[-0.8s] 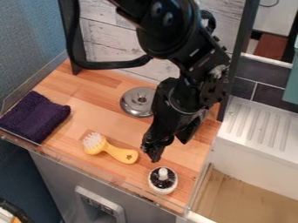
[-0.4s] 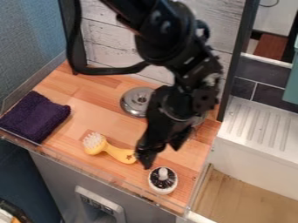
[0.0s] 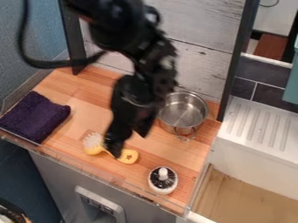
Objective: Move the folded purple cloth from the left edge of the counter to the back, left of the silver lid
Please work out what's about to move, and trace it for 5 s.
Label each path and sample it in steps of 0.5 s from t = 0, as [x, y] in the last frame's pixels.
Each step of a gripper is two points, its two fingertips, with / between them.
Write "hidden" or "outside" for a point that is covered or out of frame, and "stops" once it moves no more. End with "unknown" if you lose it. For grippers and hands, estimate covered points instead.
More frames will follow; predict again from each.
folded purple cloth: [34, 116] [34, 116] [34, 116] [34, 116] [36, 114] [37, 113] [47, 104] [60, 94] [77, 91] [90, 89] [103, 87]
black robot gripper: [117, 157]/[143, 137] [70, 143]/[94, 119] [33, 129]/[55, 107] [27, 124]/[47, 104] [32, 124]/[51, 105] [37, 124]/[54, 107] [48, 115]/[64, 99] [62, 105]/[77, 90] [77, 100]/[93, 86] [89, 99]/[106, 85] [101, 97]/[119, 84]

